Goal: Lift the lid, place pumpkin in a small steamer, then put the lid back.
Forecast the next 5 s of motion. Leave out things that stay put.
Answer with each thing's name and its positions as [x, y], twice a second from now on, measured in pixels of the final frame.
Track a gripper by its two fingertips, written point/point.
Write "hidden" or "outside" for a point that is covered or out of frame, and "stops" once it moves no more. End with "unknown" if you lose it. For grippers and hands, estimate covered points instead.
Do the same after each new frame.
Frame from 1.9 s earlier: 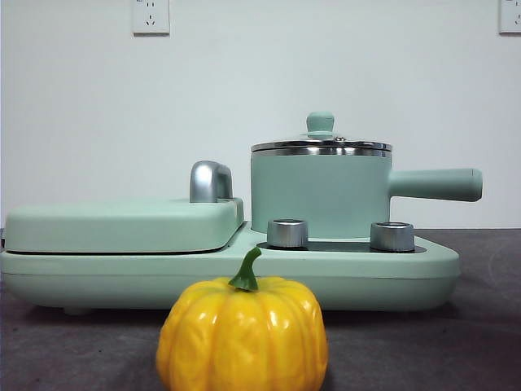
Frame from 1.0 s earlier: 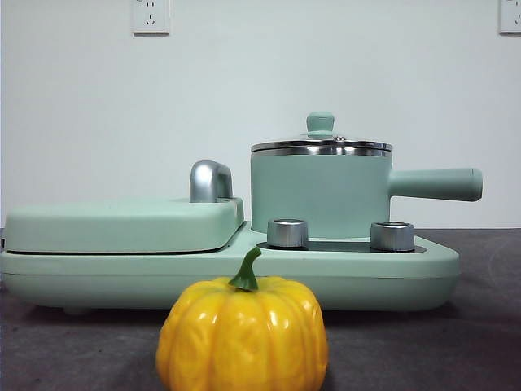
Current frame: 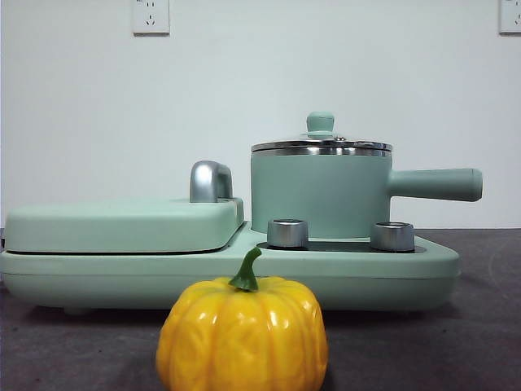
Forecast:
glass lid with green knob: [322, 137] [322, 137] [322, 137] [322, 137] [322, 137] [322, 137] [322, 137] [322, 137] [322, 137] [320, 135] [284, 97]
left gripper: outside outside [54, 65]/[47, 70] [78, 64]/[55, 73] [138, 52]/[115, 62] [229, 66]/[204, 78] [296, 81]/[269, 93] [336, 99]/[308, 108] [339, 120]/[307, 125] [338, 127]/[313, 130] [302, 84]/[276, 87]
right gripper: outside outside [496, 70]/[504, 73] [477, 84]/[498, 83] [472, 86]/[497, 84] [469, 84]/[497, 83] stops

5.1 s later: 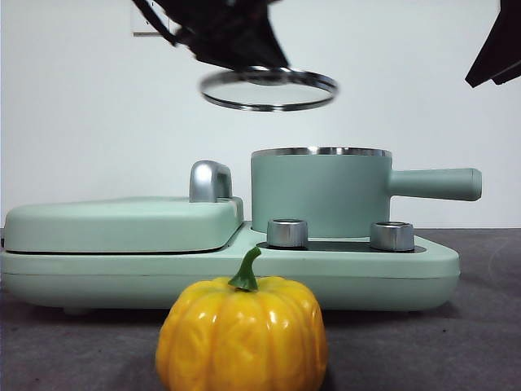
glass lid with green knob: [269, 82] [155, 70] [85, 57] [61, 45] [53, 41] stops
small yellow pumpkin: [243, 337] [243, 337] [243, 337] [243, 337] [239, 338] [238, 326] [273, 235] [337, 88] [362, 66] [338, 122] [320, 175]
left gripper: [287, 66]/[259, 70] [173, 44]/[148, 50] [107, 29]/[80, 37] [83, 17]/[56, 25] [75, 13]/[47, 20] stops
right gripper: [469, 83]/[497, 82] [403, 62]/[423, 71] [328, 89]/[345, 105] [265, 186]/[297, 181] [232, 292]/[272, 267] [222, 336]/[267, 307] [253, 214]/[302, 211] [306, 62]/[371, 78] [332, 45]/[396, 59] [311, 109]/[367, 111] [294, 163]/[344, 166]

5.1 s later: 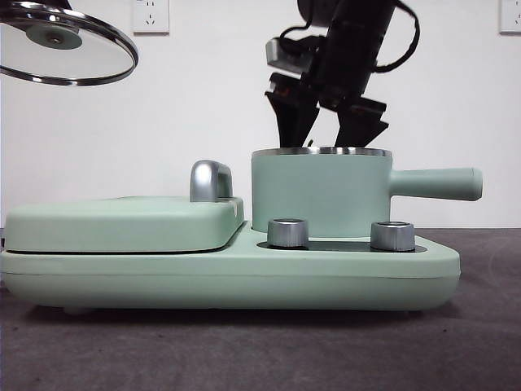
glass lid with green knob: [50, 40] [50, 41] [54, 47] [54, 47] [54, 47] [55, 44] [89, 37] [168, 43] [243, 69] [282, 105] [307, 115]
small yellow pumpkin: [317, 181] [316, 196] [314, 197] hidden hidden hidden hidden hidden hidden hidden hidden
left gripper: [73, 12]/[46, 20] [73, 13]/[46, 20] [76, 19]/[49, 26] [77, 20]/[49, 26] [77, 20]/[49, 26] [78, 17]/[50, 24] [111, 9]/[83, 17] [186, 18]/[159, 23] [260, 49]/[234, 55] [299, 88]/[274, 94] [323, 100]/[299, 105]
right gripper: [291, 169]/[341, 173] [290, 185]/[338, 189] [287, 184]/[335, 188] [275, 180]/[330, 187] [303, 88]/[350, 98] [356, 95]/[404, 101] [432, 81]/[474, 91] [498, 21]/[507, 28] outside outside outside

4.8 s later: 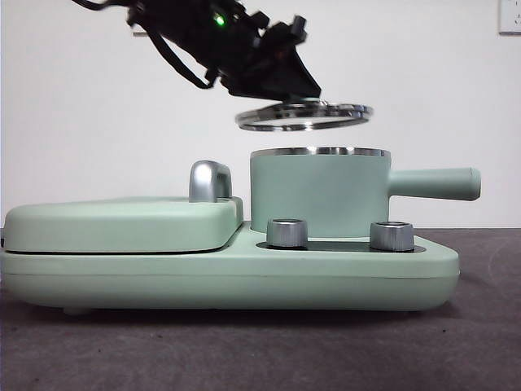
glass lid with green knob: [304, 109] [312, 125] [317, 133] [318, 134] [320, 134] stops
left gripper: [320, 93]/[296, 99] [328, 111]/[305, 117] [334, 122]/[311, 126] [335, 123]/[312, 127] [337, 124]/[314, 128] [338, 127]/[315, 131] [338, 128]/[314, 131] [339, 127]/[308, 132] [288, 86]/[258, 103] [205, 80]/[175, 101] [140, 88]/[104, 115]
right gripper: outside outside outside outside outside outside outside outside [514, 15]/[519, 26] [466, 69]/[506, 80] [385, 93]/[424, 103]

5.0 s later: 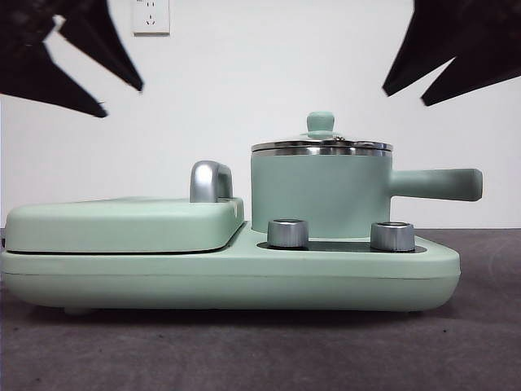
left gripper: [142, 88]/[106, 115] [97, 100]/[58, 127] [81, 111]/[69, 119] [41, 101]/[38, 105] outside outside outside outside outside outside outside
right gripper: [386, 92]/[424, 103] [373, 105]/[409, 116] [380, 105]/[393, 111] [378, 97]/[383, 101] [376, 95]/[381, 99] [376, 95]/[381, 99] [376, 94]/[381, 98] [375, 93]/[380, 97] [463, 71]/[467, 75] outside outside

